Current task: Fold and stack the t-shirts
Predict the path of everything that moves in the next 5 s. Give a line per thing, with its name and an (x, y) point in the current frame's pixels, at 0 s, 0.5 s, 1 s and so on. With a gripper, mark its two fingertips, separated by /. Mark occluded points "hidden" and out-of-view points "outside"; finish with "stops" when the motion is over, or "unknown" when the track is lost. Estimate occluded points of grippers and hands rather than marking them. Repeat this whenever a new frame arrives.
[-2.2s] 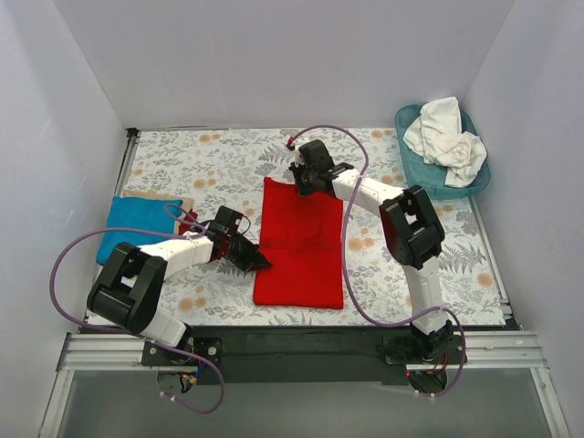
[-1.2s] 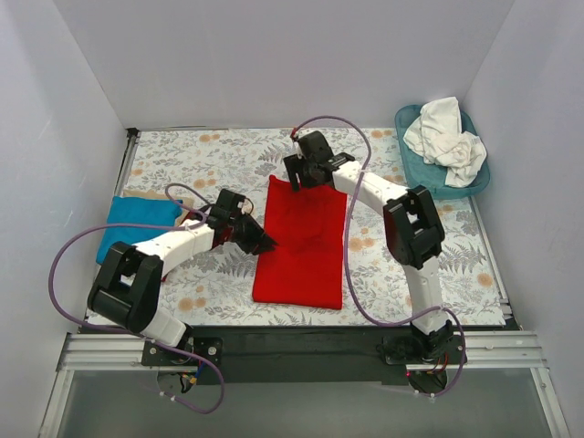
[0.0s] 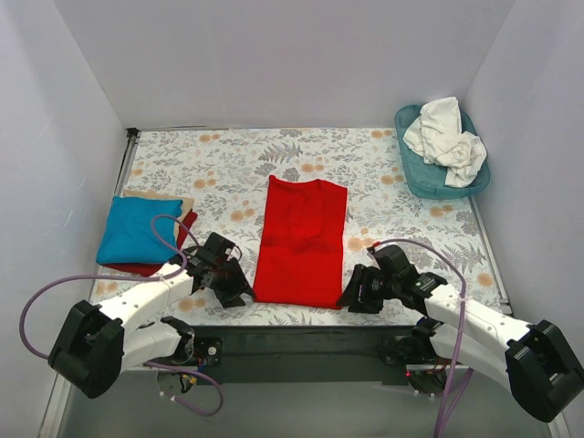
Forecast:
red t-shirt: (301, 244) (301, 244) (302, 244) (301, 249) (299, 240) (297, 232) (294, 215) (290, 198) (291, 206) (294, 226) (296, 245)
robot's left gripper: (250, 302)/(254, 292) (255, 298)/(258, 291) (260, 295)/(261, 293) (266, 303)/(266, 303) (272, 300)/(272, 300) (273, 251)/(273, 251) (265, 205)/(265, 205) (251, 184)/(251, 184) (240, 185)/(239, 173) (245, 192)/(245, 183) (242, 208)/(243, 198)
robot's right gripper: (337, 303)/(349, 308) (336, 305)/(345, 312) (335, 303)/(342, 308) (341, 308)/(341, 308) (346, 292)/(346, 292) (340, 243)/(340, 243) (338, 192)/(338, 192) (307, 144)/(314, 144) (314, 164)/(330, 164) (300, 204)/(314, 200) (307, 257)/(322, 255)

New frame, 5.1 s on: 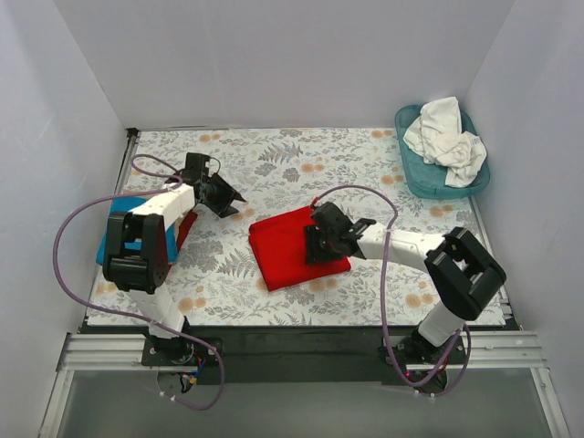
red t-shirt: (297, 248) (297, 249) (301, 246) (305, 243) (305, 243) (305, 243) (305, 243) (303, 238) stops
robot's left gripper: (242, 208)/(243, 198) (244, 230)/(246, 222) (251, 254)/(251, 252) (258, 227)/(260, 220) (265, 206)/(268, 199) (269, 211)/(272, 204) (272, 211)/(272, 211) (269, 200)/(269, 200) (262, 202)/(262, 202) (255, 197)/(258, 187) (263, 230)/(267, 222)
robot's right gripper: (306, 259)/(322, 257) (309, 220)/(327, 219) (318, 241)/(334, 238) (322, 235)/(339, 233) (333, 214)/(348, 213) (329, 213)/(344, 213) (332, 212)/(335, 212) (334, 207)/(334, 207) (328, 200)/(329, 200) (337, 195)/(351, 196) (334, 215)/(350, 216)

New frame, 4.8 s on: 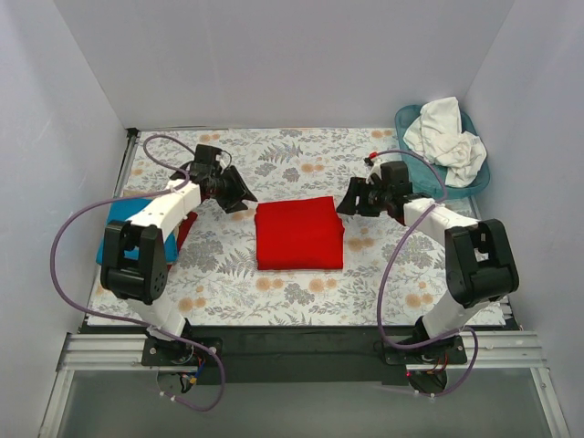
red t-shirt: (299, 235) (299, 235) (299, 235) (299, 235) (299, 234) (297, 229) (296, 227) (292, 233) (293, 251) (295, 268) (295, 270)
robot's left gripper: (253, 207)/(257, 197) (264, 228)/(267, 219) (265, 197)/(268, 189) (260, 207)/(265, 198) (271, 202)/(272, 199) (272, 185)/(272, 185) (264, 182)/(264, 182) (256, 191)/(256, 191) (249, 261)/(249, 261) (243, 295)/(245, 288) (248, 278)/(250, 273)
robot's right gripper: (338, 208)/(353, 210) (330, 218)/(345, 219) (323, 203)/(336, 205) (321, 201)/(332, 203) (320, 201)/(327, 202) (324, 196)/(325, 196) (318, 197)/(318, 197) (315, 217)/(316, 217) (321, 278)/(322, 277) (334, 299)/(350, 296) (337, 277)/(357, 276)

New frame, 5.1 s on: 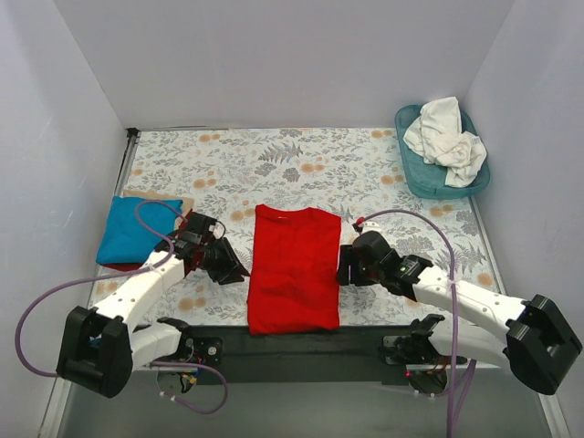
red t-shirt: (295, 270) (295, 270) (299, 254) (304, 235) stops
robot's left gripper: (248, 278)/(250, 272) (255, 254)/(256, 250) (270, 213)/(272, 209) (269, 207)/(273, 199) (273, 228)/(278, 221) (278, 232)/(283, 226) (279, 234)/(282, 230) (280, 233)/(281, 232) (280, 233)/(280, 233) (279, 223)/(279, 223) (272, 228)/(272, 228)
robot's right gripper: (336, 276)/(356, 274) (325, 242)/(338, 241) (315, 197)/(328, 197) (331, 197)/(351, 197) (342, 237)/(361, 238) (341, 245)/(358, 246) (339, 246)/(353, 248) (343, 249)/(355, 251) (346, 247)/(346, 247) (337, 225)/(337, 225) (336, 212)/(336, 212)

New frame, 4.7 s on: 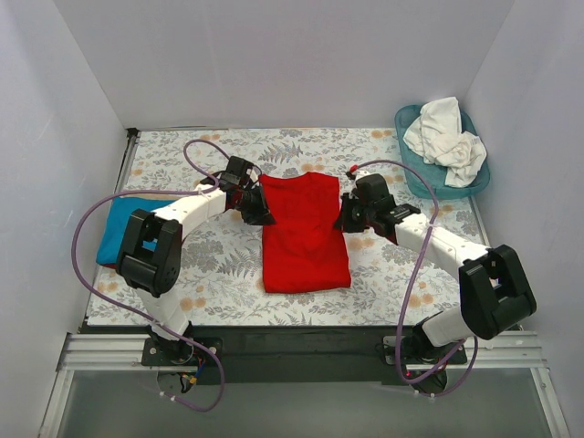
red t-shirt: (304, 234) (303, 233) (302, 233) (302, 233) (302, 233) (303, 234) (303, 235) (305, 237) (306, 238) (309, 241) (312, 247)
robot's left gripper: (279, 223)/(279, 223) (271, 227)/(271, 227) (264, 229)/(265, 227) (253, 223)/(257, 214) (258, 284)/(261, 276) (268, 286)/(272, 278) (264, 282)/(266, 279) (270, 296)/(274, 288) (271, 293)/(273, 289) (270, 288)/(270, 288) (263, 288)/(263, 288)
robot's right gripper: (336, 224)/(336, 224) (334, 211)/(334, 211) (330, 219)/(334, 219) (336, 231)/(354, 231) (336, 275)/(353, 276) (345, 280)/(345, 280) (347, 284)/(347, 284) (348, 285)/(348, 285) (348, 288)/(348, 288) (347, 291)/(347, 291) (347, 297)/(347, 297)

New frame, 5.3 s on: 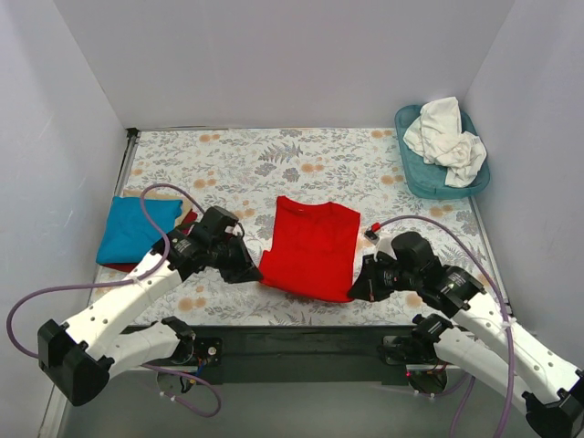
red t-shirt: (312, 250) (314, 242) (314, 232) (315, 224) (315, 224) (315, 223) (315, 220) (314, 217) (313, 217) (310, 217) (307, 216)
robot's left gripper: (264, 275)/(264, 275) (275, 235)/(275, 235) (282, 204)/(282, 204) (282, 184)/(287, 173) (280, 205)/(285, 196) (270, 220)/(278, 207) (274, 228)/(284, 212) (283, 231)/(290, 218) (285, 226)/(286, 226) (283, 226)/(284, 226) (276, 219)/(277, 218)
robot's right gripper: (347, 293)/(347, 293) (343, 260)/(343, 260) (354, 235)/(354, 235) (349, 193)/(364, 197) (341, 220)/(358, 221) (345, 242)/(362, 242) (344, 225)/(359, 226) (335, 219)/(349, 220) (338, 216)/(356, 218) (335, 215)/(348, 217) (329, 218)/(329, 218)

